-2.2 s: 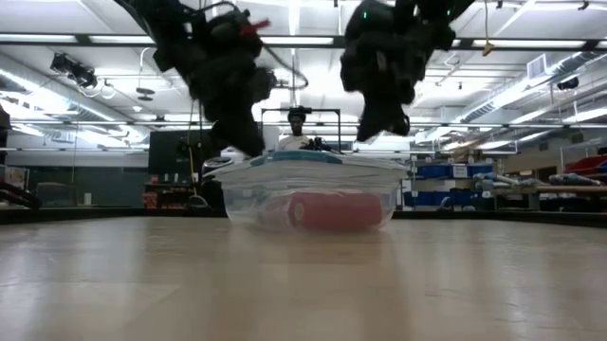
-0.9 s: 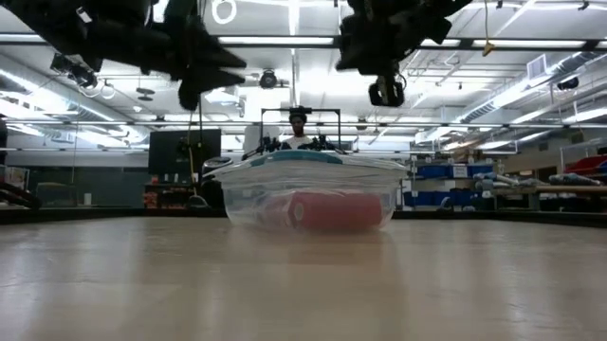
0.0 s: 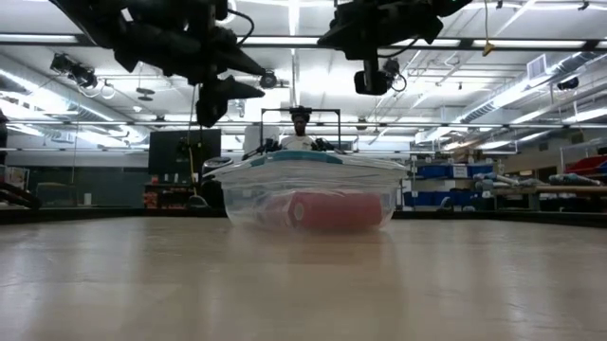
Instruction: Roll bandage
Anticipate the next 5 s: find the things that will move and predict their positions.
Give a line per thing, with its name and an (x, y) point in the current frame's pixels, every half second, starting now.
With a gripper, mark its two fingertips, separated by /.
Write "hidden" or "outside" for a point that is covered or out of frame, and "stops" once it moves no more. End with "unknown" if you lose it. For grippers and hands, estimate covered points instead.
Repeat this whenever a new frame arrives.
robot's left gripper: (263, 94)/(265, 74) (268, 89)/(269, 67) (268, 88)/(269, 71) (280, 144)/(282, 129) (270, 117)/(269, 100) (237, 129)/(234, 123) (211, 159)/(211, 159) (217, 180)/(217, 180) (227, 186)/(227, 186) (232, 183)/(232, 183) (233, 183)/(233, 183)
robot's right gripper: (319, 41)/(320, 42) (319, 53)/(320, 57) (333, 71)/(333, 72) (337, 26)/(337, 27) (349, 136)/(349, 136) (366, 150)/(366, 150) (365, 152)/(365, 152) (362, 173)/(362, 173) (360, 178)/(360, 178) (362, 175)/(362, 175) (364, 180)/(364, 180)

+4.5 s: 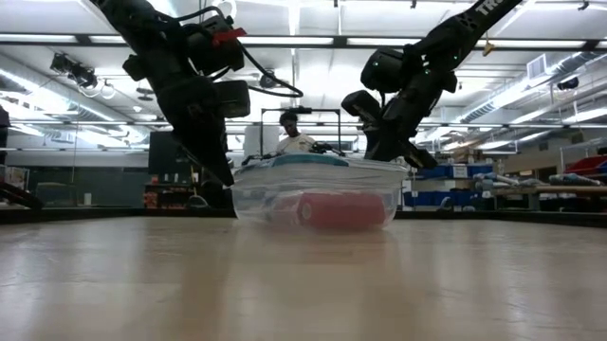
robot's left gripper: (232, 183)/(232, 183) (233, 183)/(233, 183) (251, 184)/(251, 184) (256, 185)/(256, 185) (260, 196)/(260, 196) (245, 166)/(245, 166) (267, 127)/(267, 127) (270, 140)/(270, 140) (282, 157)/(282, 157) (275, 162)/(275, 162) (279, 171)/(279, 171)
robot's right gripper: (362, 175)/(362, 175) (364, 180)/(364, 180) (358, 190)/(358, 190) (348, 189)/(348, 189) (353, 192)/(353, 192) (367, 183)/(367, 183) (372, 150)/(372, 150) (377, 109)/(377, 109) (391, 105)/(391, 105) (377, 120)/(377, 120) (387, 137)/(387, 137)

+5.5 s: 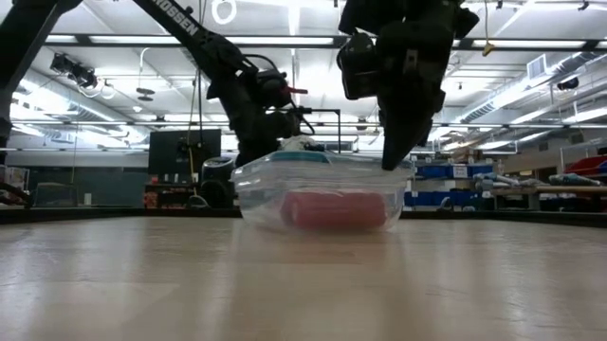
clear plastic box with teal-latched lid: (322, 192) (322, 192) (318, 192) (312, 191) (313, 191) (313, 191) (312, 192) (320, 193) (347, 192) (360, 193) (360, 193)
red bandage roll: (336, 211) (337, 211) (337, 211) (335, 211) (334, 211) (334, 211) (333, 211) (343, 211) (371, 207) (385, 210) (386, 211)
robot's left gripper: (278, 185)/(278, 185) (281, 185)/(281, 185) (275, 190)/(275, 190) (271, 195)/(271, 195) (277, 193)/(277, 193) (280, 191)/(280, 191) (281, 193)/(281, 193) (284, 190)/(284, 190) (307, 139)/(307, 139) (301, 134)/(301, 134) (291, 132)/(291, 132)
robot's right gripper: (388, 166)/(388, 166) (386, 183)/(386, 183) (383, 195)/(383, 195) (377, 196)/(377, 196) (366, 194)/(366, 194) (364, 196)/(364, 196) (360, 196)/(360, 196) (374, 196)/(374, 196) (385, 150)/(385, 150) (397, 148)/(397, 148) (413, 165)/(413, 165)

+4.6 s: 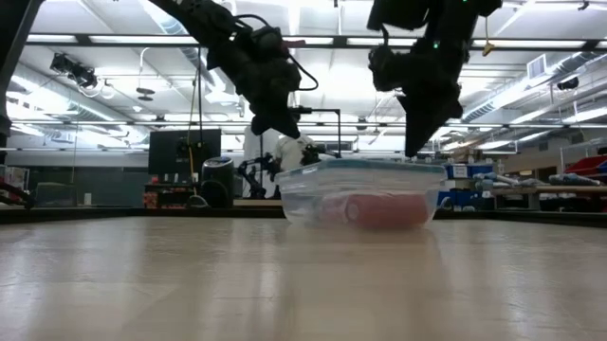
clear plastic box with teal-latched lid: (360, 193) (360, 193) (357, 193) (343, 194) (330, 194) stops
red bandage roll: (386, 211) (386, 211) (376, 211) (355, 211) (335, 211) stops
robot's left gripper: (300, 134)/(300, 134) (289, 135)/(289, 135) (265, 158)/(265, 158) (265, 162)/(265, 162) (276, 109)/(276, 109) outside outside (197, 4)/(197, 4) (201, 10)/(201, 10) (171, 8)/(171, 8) outside
robot's right gripper: (407, 155)/(407, 155) (421, 168)/(421, 168) (432, 190)/(432, 190) (411, 179)/(411, 179) (419, 162)/(419, 162) outside outside outside outside (502, 3)/(501, 4) (502, 22)/(501, 23)

